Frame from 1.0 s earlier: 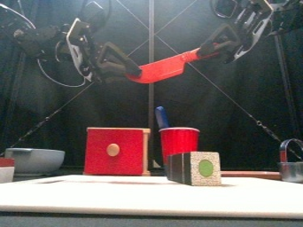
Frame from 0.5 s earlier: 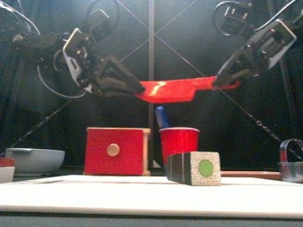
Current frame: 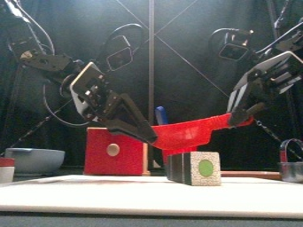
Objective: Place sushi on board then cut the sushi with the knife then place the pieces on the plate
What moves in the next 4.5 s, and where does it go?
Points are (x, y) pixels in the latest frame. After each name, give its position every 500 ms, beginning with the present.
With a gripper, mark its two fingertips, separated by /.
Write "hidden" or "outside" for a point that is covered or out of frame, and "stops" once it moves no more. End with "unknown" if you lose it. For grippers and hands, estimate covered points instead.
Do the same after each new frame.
red plastic knife: (195, 133) (196, 137) (197, 139) (197, 149) (188, 144) (182, 138) (186, 130) (189, 123) (190, 124) (192, 126)
toy sushi slice: (179, 168) (179, 168) (179, 168) (178, 168) (170, 169) (162, 171) stops
robot's left gripper: (140, 130)/(139, 125) (138, 132)/(137, 127) (138, 133)/(137, 128) (134, 148)/(132, 144) (123, 160)/(122, 157) (125, 133)/(124, 127) (126, 125)/(125, 113) (136, 120)/(138, 109) (137, 119)/(138, 111) (137, 118)/(138, 111)
robot's right gripper: (229, 123)/(228, 123) (230, 127)/(228, 127) (233, 130)/(231, 131) (235, 145)/(233, 145) (230, 154)/(228, 154) (222, 123)/(220, 124) (231, 117)/(229, 118) (231, 117)/(229, 118) (231, 117)/(229, 118) (233, 123)/(231, 124)

